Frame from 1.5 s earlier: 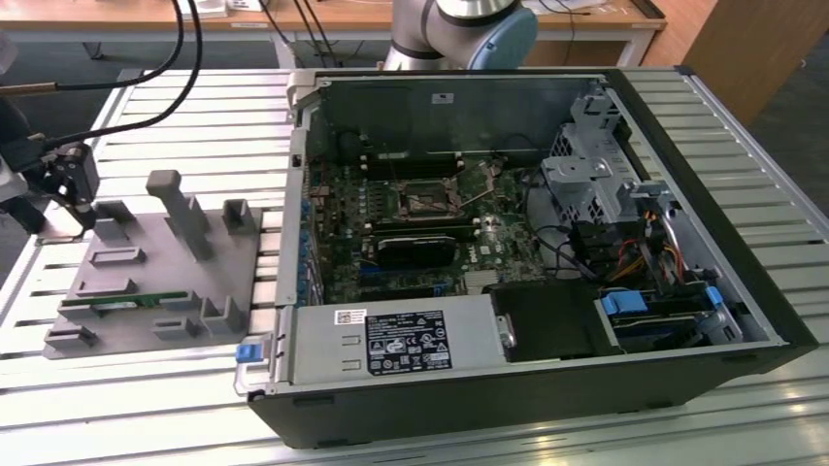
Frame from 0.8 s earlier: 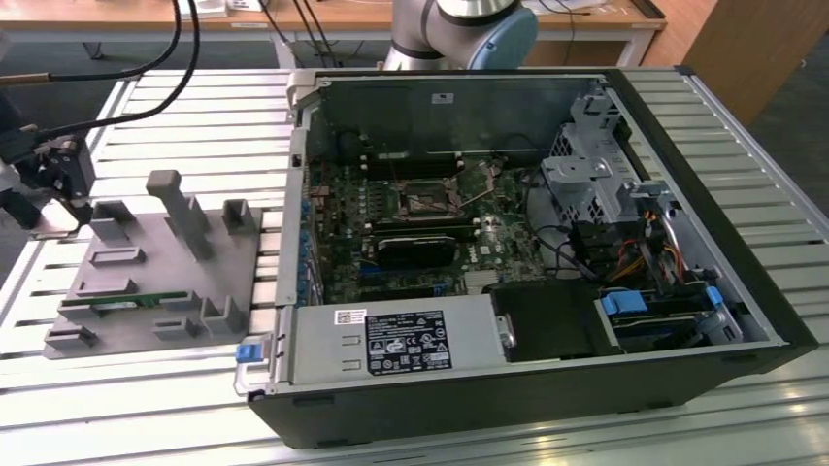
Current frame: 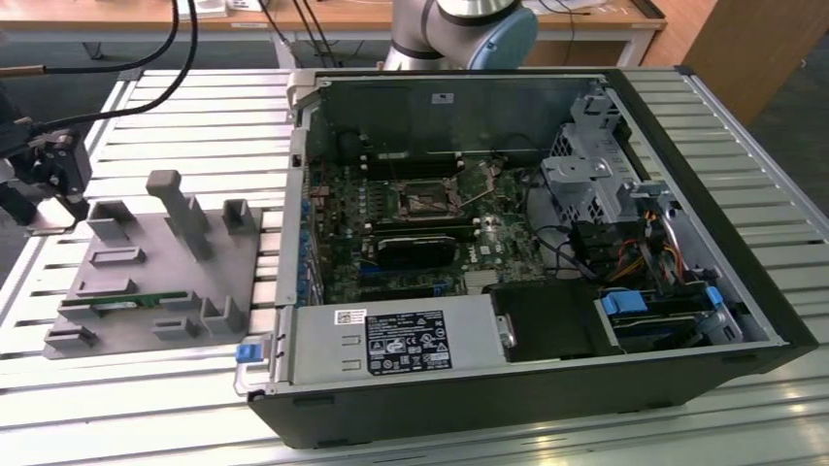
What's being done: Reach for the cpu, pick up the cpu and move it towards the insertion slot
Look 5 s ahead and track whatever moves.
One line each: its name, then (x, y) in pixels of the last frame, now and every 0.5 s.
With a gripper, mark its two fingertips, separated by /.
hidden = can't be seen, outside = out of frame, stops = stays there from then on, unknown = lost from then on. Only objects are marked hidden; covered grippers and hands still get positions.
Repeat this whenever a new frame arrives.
square silver CPU chip: (52, 217) (49, 215) (47, 212) (44, 209) (41, 206) (37, 203) (33, 200) (28, 195) (22, 190) (16, 184) (9, 170)
gripper: (85, 210)/(38, 214) (83, 208)/(36, 212) (81, 207)/(34, 210) (79, 204)/(32, 208) (76, 200)/(28, 204) (73, 197)/(24, 200) (70, 194)/(21, 197) (67, 190)/(17, 193) (63, 185)/(13, 189) (56, 178)/(5, 182) (45, 165)/outside

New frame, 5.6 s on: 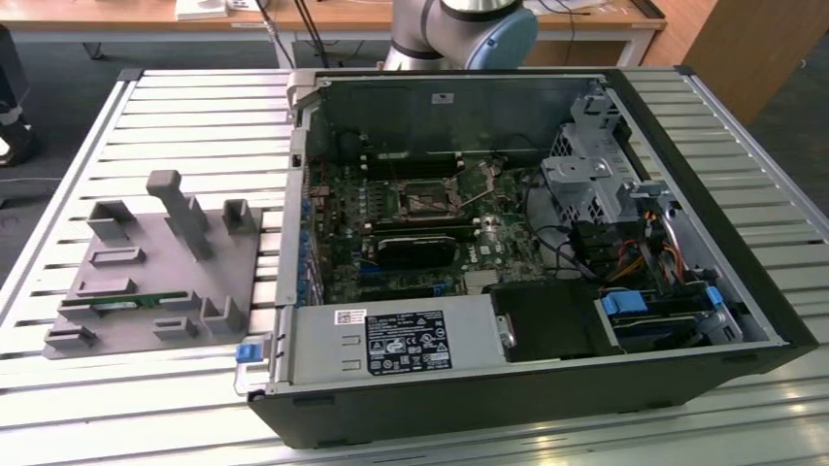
square silver CPU chip: (0, 150) (0, 139) (0, 127) (0, 116) (8, 109) (27, 108) (46, 108) (66, 107) (87, 107) (108, 106) (128, 104)
gripper: (26, 142)/outside (8, 121)/outside outside (15, 101)/outside (36, 101)/outside (59, 100)/outside (81, 100)/(22, 102) (104, 99)/(45, 102) (125, 99)/(68, 101) (147, 98)/(90, 101) (162, 98)/(105, 100)

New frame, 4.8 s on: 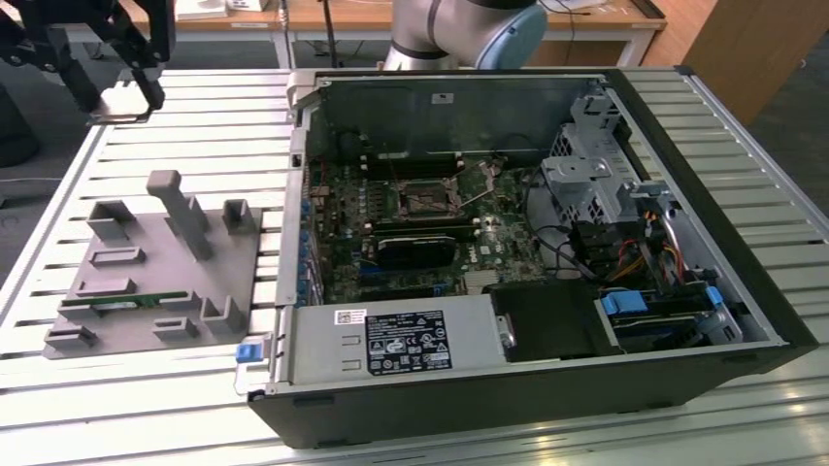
square silver CPU chip: (122, 105) (137, 103) (156, 103) (178, 102) (198, 100) (222, 95) (240, 90) (259, 86) (282, 82) (299, 79) (313, 77)
gripper: (157, 98)/(100, 100) (170, 98)/(114, 100) (188, 97)/(132, 99) (210, 96)/(156, 99) (233, 93)/(180, 96) (253, 88)/(201, 91) (272, 83)/(221, 86) (292, 79)/(242, 81) (310, 76)/(262, 78) (328, 73)/(281, 75) (344, 71)/(296, 73)

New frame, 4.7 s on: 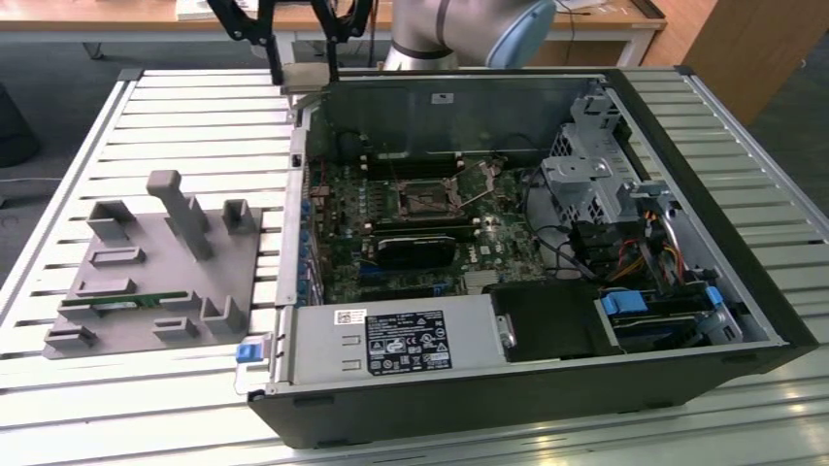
square silver CPU chip: (306, 78) (319, 76) (331, 74) (343, 71) (353, 67) (369, 62) (388, 58) (406, 58) (420, 57) (432, 55) (440, 54)
gripper: (335, 72)/(288, 74) (349, 71)/(302, 72) (358, 69)/(311, 71) (369, 66)/(323, 68) (380, 61)/(335, 63) (390, 56)/(346, 57) (409, 52)/(367, 54) (426, 53)/(385, 54) (441, 52)/(400, 53) (452, 51)/(412, 52) (460, 50)/(421, 51)

